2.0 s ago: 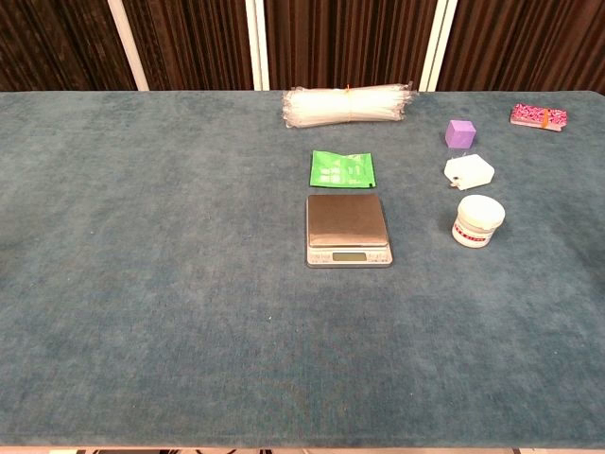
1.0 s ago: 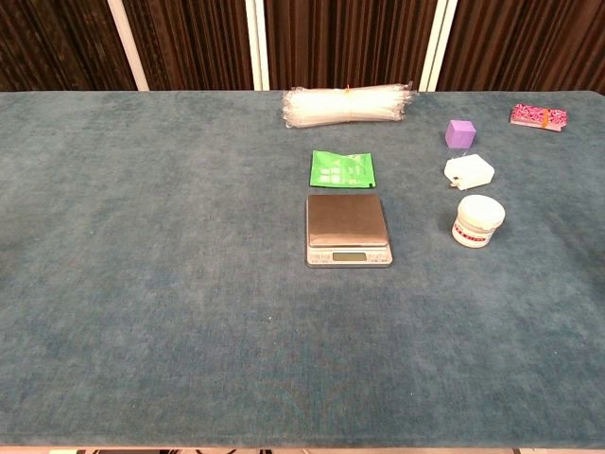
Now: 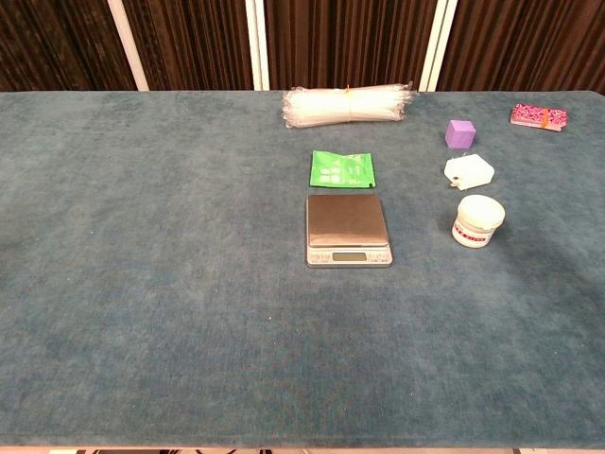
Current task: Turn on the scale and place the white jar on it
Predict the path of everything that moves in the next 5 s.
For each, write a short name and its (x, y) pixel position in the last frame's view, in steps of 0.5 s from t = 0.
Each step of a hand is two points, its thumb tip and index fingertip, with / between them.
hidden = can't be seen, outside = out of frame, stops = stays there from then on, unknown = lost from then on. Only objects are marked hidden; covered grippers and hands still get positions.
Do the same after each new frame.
five-fingered robot hand: outside (550, 212)/(446, 148) (445, 255)/(352, 204) (423, 282)/(332, 235) (398, 285)/(313, 240) (389, 290)/(309, 248) (392, 297)/(313, 255) (392, 301)/(313, 258) (391, 301)/(311, 258) (392, 302)/(312, 258) (395, 254)/(317, 210)

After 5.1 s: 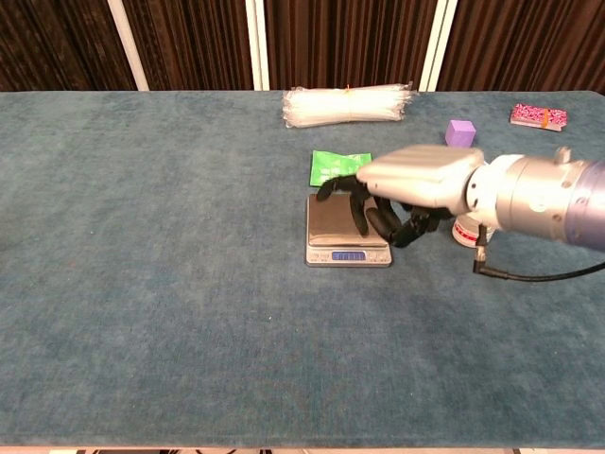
white jar with red label: (477, 221) (477, 221) (477, 221) (477, 221) (477, 218) (477, 212) (436, 192) (372, 196) (343, 202) stops
five-fingered robot hand: (395, 242)/(319, 198) (397, 179)/(349, 115) (446, 212)/(399, 155) (474, 233)/(428, 179) (481, 233)/(441, 191) (479, 225)/(451, 199) (440, 205)/(413, 183) (375, 210)/(348, 188) (355, 218)/(317, 183) (401, 203)/(342, 136) (509, 116)/(467, 27)

